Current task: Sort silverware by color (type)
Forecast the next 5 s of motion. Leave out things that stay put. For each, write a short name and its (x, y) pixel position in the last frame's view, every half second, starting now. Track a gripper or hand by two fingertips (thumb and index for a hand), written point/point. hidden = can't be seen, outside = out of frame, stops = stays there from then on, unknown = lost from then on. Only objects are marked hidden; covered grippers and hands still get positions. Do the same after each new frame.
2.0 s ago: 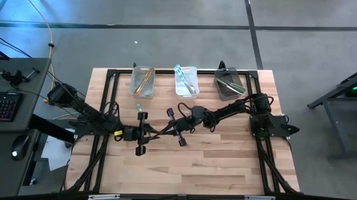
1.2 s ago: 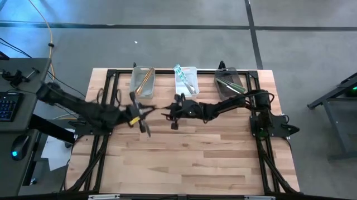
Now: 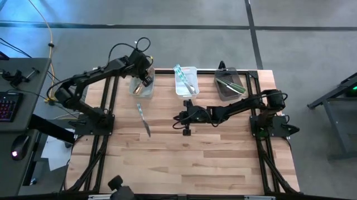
knife with teal checkered handle: (144, 120) (144, 120) (144, 120) (144, 120) (145, 120) (150, 121) (159, 122) (165, 123) (170, 122) stops
robot's left gripper: (147, 74)/(147, 74) (142, 69)/(145, 72) (148, 89)/(148, 89) (145, 99)/(145, 99) (142, 94)/(142, 94) stops
robot's right gripper: (173, 118)/(173, 118) (175, 117)/(175, 117) (172, 118)/(172, 115) (153, 123)/(154, 117) (143, 125)/(145, 119) (152, 124)/(152, 123) (167, 125)/(167, 125) (172, 122)/(172, 122) (176, 110)/(176, 110) (162, 121)/(163, 115) (165, 122)/(165, 119)

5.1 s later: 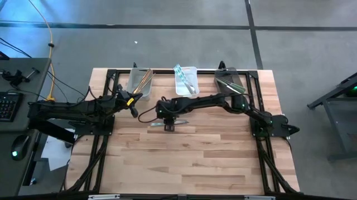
knife with teal checkered handle: (170, 123) (170, 123) (171, 124) (172, 113) (177, 78) (178, 75) (180, 75) (181, 77) (183, 79) stops
robot's left gripper: (142, 94)/(142, 94) (142, 94)/(142, 94) (142, 94)/(142, 94) (142, 94)/(142, 94) (142, 94)/(142, 94) (143, 95)/(143, 95) (143, 95)/(143, 95) (143, 95)/(143, 95) (144, 96)/(144, 96) (145, 97)/(145, 97) (151, 106)/(151, 106)
robot's right gripper: (165, 122)/(165, 118) (164, 129)/(164, 123) (166, 127)/(166, 127) (165, 116)/(165, 116) (168, 77)/(169, 77) (174, 68)/(174, 68) (174, 70)/(174, 70) (176, 75)/(176, 75) (180, 75)/(180, 75) (181, 75)/(183, 73) (186, 89)/(186, 89)

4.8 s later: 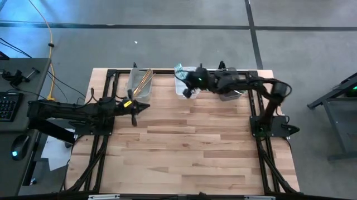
robot's left gripper: (150, 105)/(150, 105) (153, 110)/(153, 110) (153, 111)/(153, 111) (150, 110)/(150, 110) (145, 111)/(145, 111) (141, 110)/(141, 110) stops
robot's right gripper: (182, 81)/(182, 80) (193, 99)/(193, 99) (210, 106)/(210, 106) (219, 106)/(219, 106) (224, 103)/(224, 103) (225, 104)/(225, 104) (226, 103)/(226, 103) (226, 99)/(226, 99) (227, 96)/(227, 96) stops

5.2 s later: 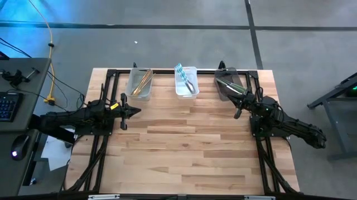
human hand: outside outside outside outside (3, 184)/(0, 173) (24, 156)/(17, 140) (26, 153)/(22, 138) stops

